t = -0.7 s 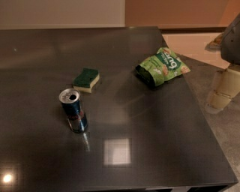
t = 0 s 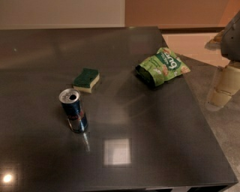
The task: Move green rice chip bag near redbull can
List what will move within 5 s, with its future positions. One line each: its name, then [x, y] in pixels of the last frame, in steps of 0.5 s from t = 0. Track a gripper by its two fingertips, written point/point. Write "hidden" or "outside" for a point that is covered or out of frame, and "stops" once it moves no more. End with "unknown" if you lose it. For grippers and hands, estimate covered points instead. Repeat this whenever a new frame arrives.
robot gripper: [211, 108]/[206, 47] [205, 98]/[197, 43] [200, 87]/[188, 39] [191, 79]/[177, 37] [184, 74]/[168, 34] [180, 70]/[162, 34] [176, 70]/[157, 37] [173, 72]/[154, 41] [174, 75]/[154, 44] [174, 76]/[154, 49] [169, 74]/[156, 55]

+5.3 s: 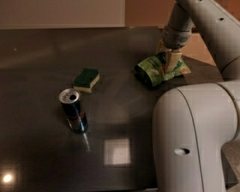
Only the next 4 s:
green rice chip bag: [162, 68] [158, 68] [153, 69] [145, 75] [138, 83] [131, 94] [126, 100] [123, 101] [124, 102]
robot gripper: [166, 73]/[157, 57] [161, 71]/[155, 57] [156, 72]/[151, 58] [149, 76]/[143, 62] [143, 84]/[137, 69] [136, 94]/[130, 78] [130, 101]/[124, 85] [128, 104]/[119, 84] [132, 110]/[114, 78]

